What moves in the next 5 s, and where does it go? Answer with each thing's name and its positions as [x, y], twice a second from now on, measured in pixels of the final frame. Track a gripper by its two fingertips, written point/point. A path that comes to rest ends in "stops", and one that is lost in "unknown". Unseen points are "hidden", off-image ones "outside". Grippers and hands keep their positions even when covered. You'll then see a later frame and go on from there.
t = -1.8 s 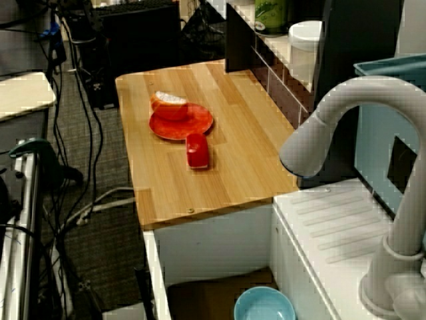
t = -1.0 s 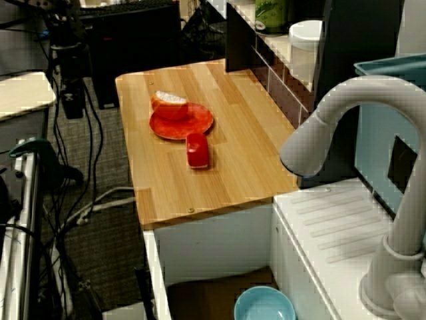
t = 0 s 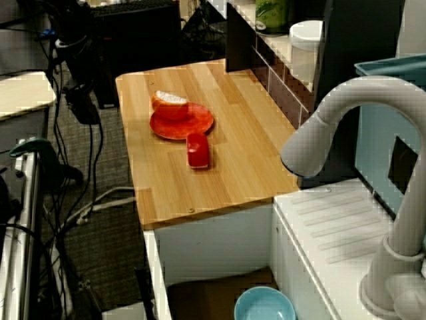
orange salmon sushi: [169, 106] [169, 106] [169, 106] [169, 106] [169, 106] [165, 97] [161, 88] [158, 88] [138, 92] [116, 102] [118, 119]
black robot gripper: [91, 122]/[105, 101] [127, 110]/[144, 90] [149, 104]/[164, 84] [159, 110]/[172, 89] [164, 112]/[174, 95] [159, 99]/[170, 86] [155, 86]/[166, 77] [152, 85]/[164, 78] [129, 92]/[143, 82] [105, 106]/[119, 91] [107, 126]/[119, 107]

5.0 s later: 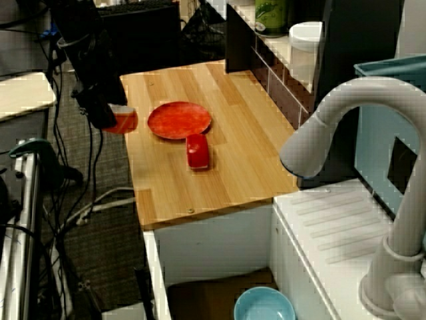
orange salmon sushi: [118, 119] [132, 137] [151, 164] [168, 184] [173, 178] [173, 172] stops
black robot gripper: [107, 126]/[119, 107] [119, 145]/[133, 124] [139, 170]/[153, 150] [155, 190]/[170, 169] [156, 191]/[172, 162] [141, 140]/[155, 126] [137, 114]/[154, 102] [129, 115]/[155, 100] [133, 123]/[164, 108] [140, 129]/[175, 114] [149, 129]/[186, 117]

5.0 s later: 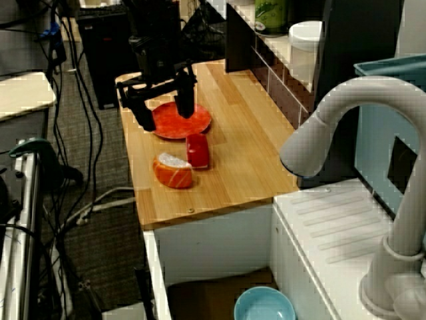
red tuna sushi: [198, 151] [198, 151] [200, 151] [198, 150] [196, 150] [192, 136] [186, 113] [180, 94] [175, 91] [172, 109] [173, 115]
black robot gripper: [149, 129]/[186, 117] [174, 135]/[209, 122] [194, 147]/[226, 134] [186, 151]/[220, 138] [179, 155]/[214, 143] [174, 142]/[206, 130] [171, 117]/[199, 106] [168, 97]/[191, 86] [164, 97]/[184, 84] [158, 102]/[179, 90] [152, 95]/[174, 83]

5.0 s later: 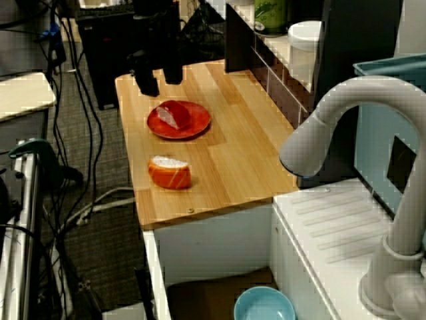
red tuna sushi: [173, 115] [173, 115] [173, 115] [173, 115] [173, 115] [173, 115] [178, 119] [184, 123] stops
red plate: [179, 121] [179, 121] [179, 121] [179, 121] [179, 121] [179, 121] [185, 124] [192, 127] stops
black robot gripper: [152, 95]/[174, 83] [144, 87]/[167, 75] [133, 101]/[154, 89] [137, 105]/[149, 100] [144, 100]/[154, 98] [147, 105]/[155, 103] [149, 115]/[157, 113] [150, 122]/[159, 121] [138, 120]/[148, 117] [116, 118]/[128, 106] [96, 119]/[108, 105]

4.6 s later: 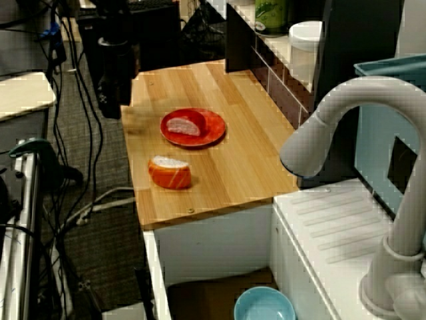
black robot gripper: [111, 117]/[124, 104] [92, 120]/[104, 105] [72, 122]/[84, 107] [62, 137]/[75, 119] [69, 163]/[82, 143] [79, 177]/[96, 154] [93, 167]/[115, 146] [136, 158]/[155, 139] [156, 149]/[166, 140] [152, 154]/[161, 147] [149, 159]/[156, 154]

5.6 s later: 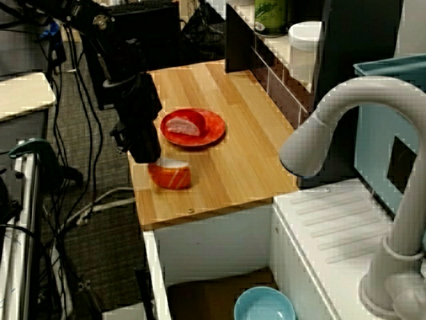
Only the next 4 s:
orange salmon sushi: [170, 173] [170, 173] [170, 173] [168, 174] [160, 182] [142, 199] stops
black robot gripper: [146, 161]/[154, 156] [158, 156]/[166, 150] [170, 154]/[178, 149] [164, 160]/[172, 155] [173, 163]/[180, 158] [183, 168]/[190, 163] [184, 166]/[191, 158] [172, 165]/[179, 151] [159, 165]/[166, 143]

